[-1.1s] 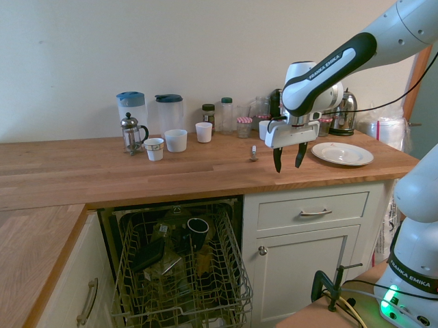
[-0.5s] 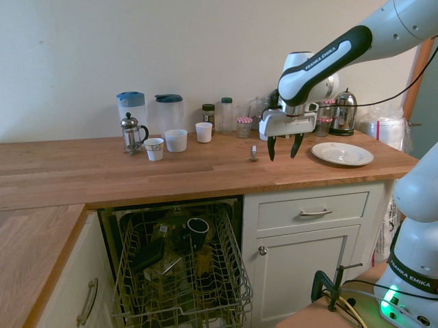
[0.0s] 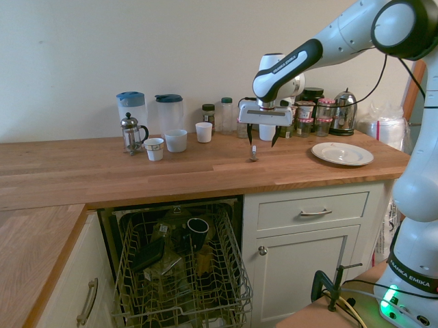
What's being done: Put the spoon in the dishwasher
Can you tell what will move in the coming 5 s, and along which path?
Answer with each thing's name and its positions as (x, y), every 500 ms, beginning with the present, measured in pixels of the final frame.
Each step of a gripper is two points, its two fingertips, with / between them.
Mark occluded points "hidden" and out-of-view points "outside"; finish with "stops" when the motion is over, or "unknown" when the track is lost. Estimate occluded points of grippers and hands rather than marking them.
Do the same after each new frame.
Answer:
metal spoon with white handle: (254, 154) (254, 154) (254, 154) (254, 154) (254, 154) (254, 153) (251, 143) (239, 158) (221, 195) (212, 234) (211, 253)
robot gripper: (251, 146)/(272, 147) (247, 149)/(267, 151) (247, 152)/(264, 153) (247, 155)/(261, 156) (250, 156)/(258, 157) (253, 156)/(255, 157) (250, 146)/(253, 146) (236, 161)/(240, 161) (218, 198)/(222, 198) (209, 237)/(214, 235) (208, 255)/(213, 254)

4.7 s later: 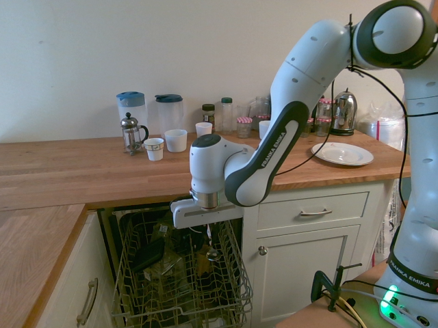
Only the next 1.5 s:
metal spoon with white handle: (211, 243) (211, 257) (209, 271) (207, 284)
robot gripper: (208, 246)/(213, 245) (208, 260)/(213, 259) (207, 261)/(216, 258) (206, 260)/(218, 257)

